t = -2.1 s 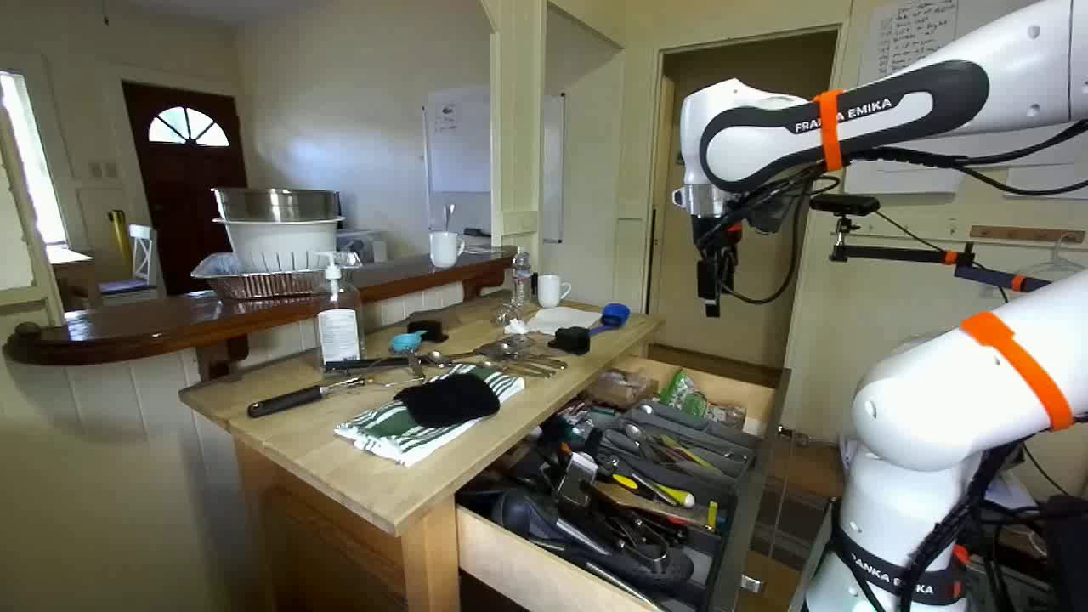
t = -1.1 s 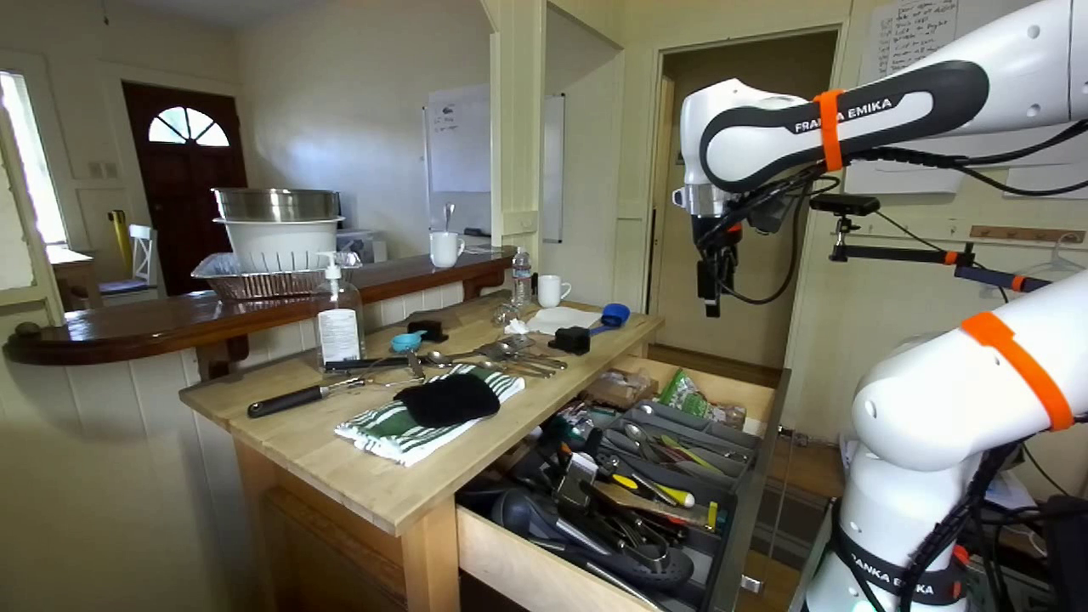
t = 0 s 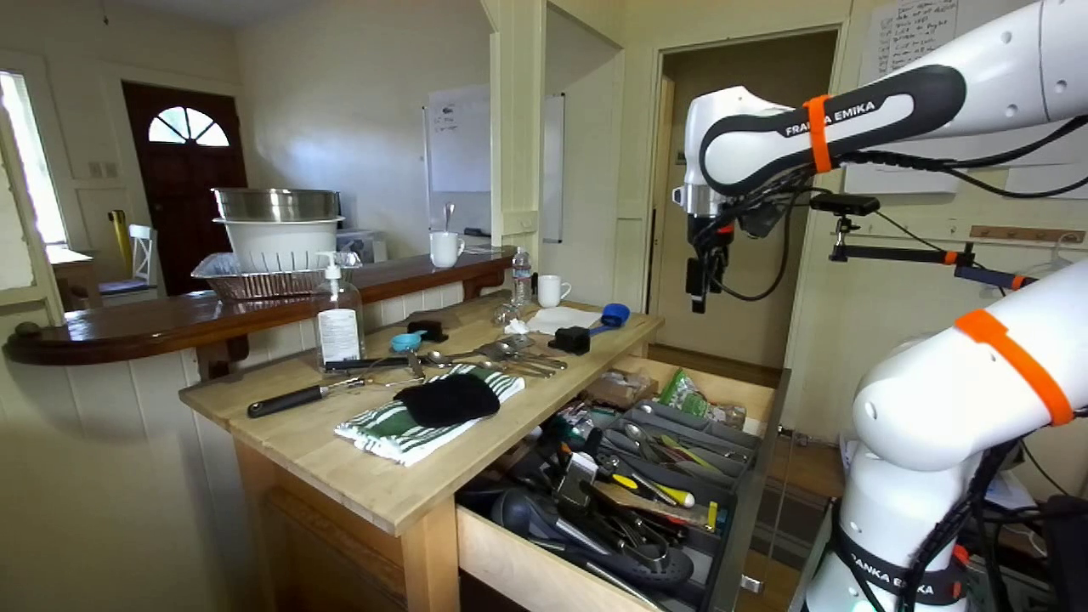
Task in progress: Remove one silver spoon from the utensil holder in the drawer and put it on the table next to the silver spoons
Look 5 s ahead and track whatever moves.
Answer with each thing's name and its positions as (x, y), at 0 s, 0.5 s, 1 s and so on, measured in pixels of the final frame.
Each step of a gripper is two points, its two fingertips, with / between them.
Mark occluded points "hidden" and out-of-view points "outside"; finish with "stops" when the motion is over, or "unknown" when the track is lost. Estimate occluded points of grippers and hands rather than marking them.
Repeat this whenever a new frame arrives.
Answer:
gripper: (715, 293)/(700, 313) (709, 328)/(694, 344) (710, 363)/(698, 378) (706, 358)/(694, 373) (699, 387)/(688, 405) (684, 420)/(680, 429) (674, 430)/(671, 436) (665, 436)/(662, 444) (660, 439)/(657, 445) stops

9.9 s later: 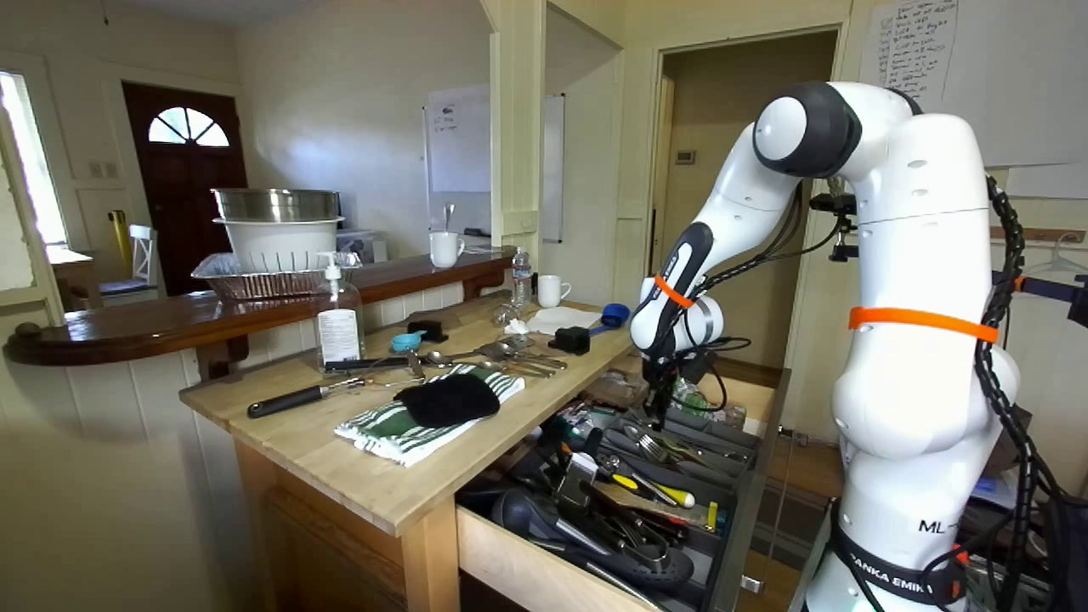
silver spoon: (649, 430) (649, 429) (644, 418) (642, 396) (637, 371) (626, 359) (596, 353) (557, 349) (522, 348) (509, 355) (505, 359)
gripper: (659, 429)/(657, 431) (660, 427)/(659, 429) (652, 421)/(651, 423) (652, 400)/(650, 402) (645, 372)/(644, 374) (641, 369)/(640, 370) (598, 343)/(596, 344) (553, 349)/(553, 350) (527, 349)/(526, 350) (515, 357)/(514, 358) (509, 361)/(507, 362)

